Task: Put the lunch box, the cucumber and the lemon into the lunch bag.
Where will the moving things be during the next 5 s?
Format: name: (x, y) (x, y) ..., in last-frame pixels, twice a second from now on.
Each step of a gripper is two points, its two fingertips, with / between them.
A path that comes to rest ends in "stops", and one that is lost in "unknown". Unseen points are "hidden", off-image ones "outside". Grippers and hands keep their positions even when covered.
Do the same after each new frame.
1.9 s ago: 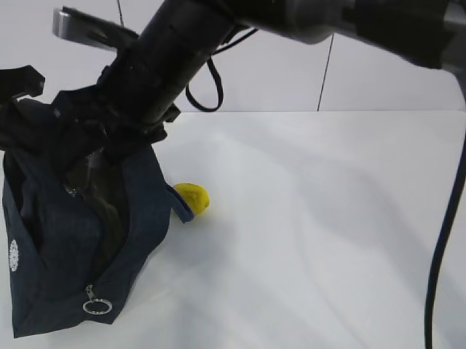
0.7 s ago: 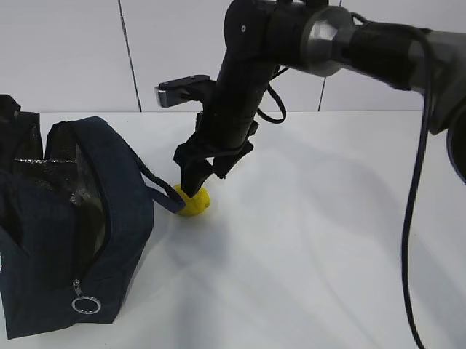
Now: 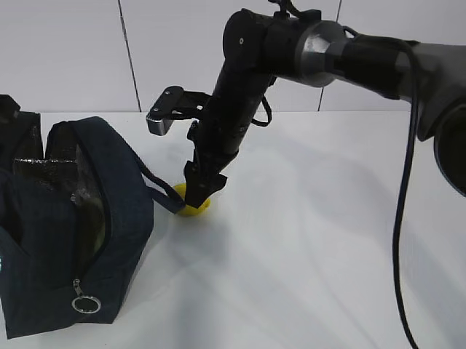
yellow lemon: (190, 199) (190, 199) (190, 199) (191, 199) (196, 190) (204, 154) (196, 100) (158, 78) (122, 108) (101, 138) (99, 168)
navy lunch bag: (70, 222) (70, 222) (70, 222) (70, 222) (70, 222) (70, 222) (77, 216) (91, 201) (96, 196) stops
pale green lunch box: (76, 238) (76, 238) (76, 238) (76, 238) (76, 238) (76, 238) (86, 235) (104, 226) (108, 220) stops
robot's left gripper: outside outside outside outside outside outside (4, 147)/(4, 147) (42, 120)/(42, 120) (51, 114)/(51, 113) stops
robot's right gripper: (193, 200)/(201, 175) (187, 200)/(193, 173) (185, 211)/(191, 184) (185, 207)/(190, 189) (188, 199)/(191, 181) (211, 169)/(215, 152) (184, 99)/(199, 89) (151, 74)/(169, 64) (101, 115)/(121, 101) (87, 142)/(111, 125) (96, 143)/(122, 121)

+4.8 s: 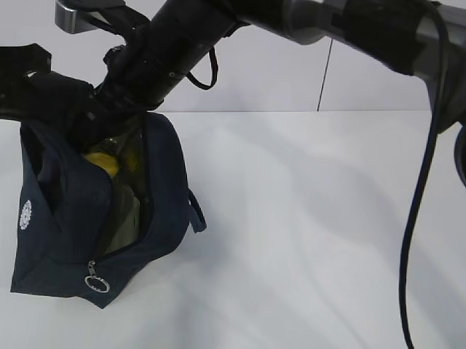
navy lunch bag: (96, 196) (96, 196) (96, 196) (97, 196) (98, 196) (99, 194) (98, 195) (91, 198) (88, 198) stops
pale green lunch box: (108, 220) (108, 220) (109, 220) (109, 220) (110, 220) (110, 219) (107, 221) (98, 227) (95, 228) stops
robot's right gripper: (79, 143)/(108, 122) (133, 112)/(161, 94) (185, 93)/(209, 91) (167, 113)/(188, 115) (164, 132)/(178, 134) (169, 132)/(174, 133) (164, 134)/(176, 136) (161, 147)/(164, 148) (151, 147)/(157, 148) (149, 147)/(156, 148) (146, 148)/(157, 149)

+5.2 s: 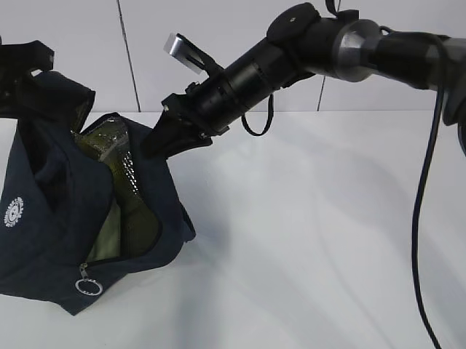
yellow lemon: hidden hidden hidden hidden hidden (141, 136) (195, 139) (218, 137) (229, 154) (237, 152) (242, 151)
navy lunch bag: (87, 199) (87, 200) (87, 201) (87, 199) (108, 184) (143, 160) (192, 162) (212, 162) (220, 179) (227, 179) (239, 179)
pale green lunch box: (93, 230) (92, 231) (92, 231) (93, 230) (113, 216) (148, 191) (195, 192) (216, 188) (224, 202) (230, 203) (234, 203)
robot's left gripper: (58, 113)/(58, 113) (58, 113)/(58, 113) (59, 112)/(59, 112) (60, 112)/(60, 112) (68, 108)/(68, 108) (103, 99)/(103, 99) (149, 112)/(149, 112) (173, 120)/(173, 120) (187, 131)/(187, 131) (193, 138)/(193, 137) (191, 139)/(195, 136)
robot's right gripper: (146, 151)/(158, 153) (148, 156)/(165, 157) (153, 161)/(169, 161) (153, 160)/(164, 161) (162, 156)/(163, 156) (188, 112)/(189, 112) (225, 113)/(226, 113) (242, 97)/(244, 97) (252, 117)/(253, 117) (257, 113)/(258, 113) (254, 114)/(263, 111)

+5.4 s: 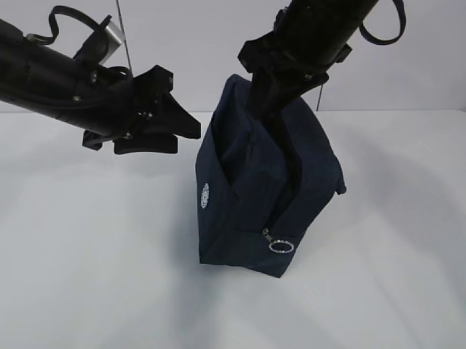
robot's left gripper: (183, 144)/(201, 131) (170, 128)/(192, 115) (114, 122)/(137, 117) outside/(12, 178) outside outside stops
robot's right gripper: (250, 114)/(267, 110) (255, 110)/(272, 105) (276, 69)/(295, 65) (359, 125)/(379, 118) outside outside outside outside outside outside (424, 261)/(454, 250)

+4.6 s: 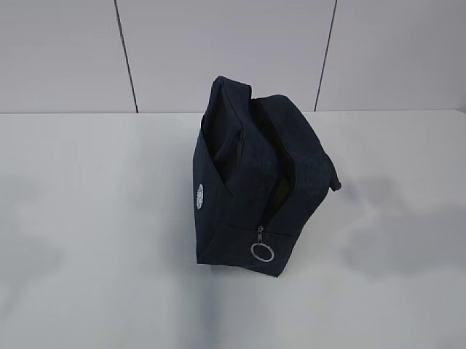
robot's right gripper: outside (407, 255)/(437, 244) (383, 271)/(412, 260) (348, 316)/(373, 298) outside/(325, 334) (310, 295)/(339, 278) (289, 282)/(314, 253) (272, 301)/(295, 274) (260, 277)/(284, 254) (261, 277)/(285, 257) (255, 265)/(279, 246)

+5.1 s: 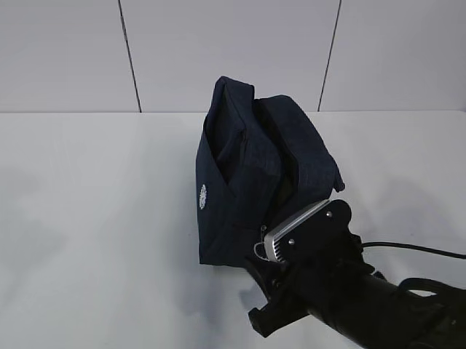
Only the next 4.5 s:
navy lunch bag: (261, 179) (261, 179) (261, 179) (261, 179) (261, 178) (260, 172) (260, 175) (259, 186) (258, 198) (256, 207)
robot's right gripper: (252, 266)/(276, 247) (239, 273)/(262, 252) (241, 271)/(263, 252) (237, 272)/(259, 254) (242, 265)/(262, 252) (257, 250)/(259, 249) (260, 255)/(261, 255) (261, 273)/(261, 273) (259, 306)/(260, 306) (259, 326)/(259, 326)

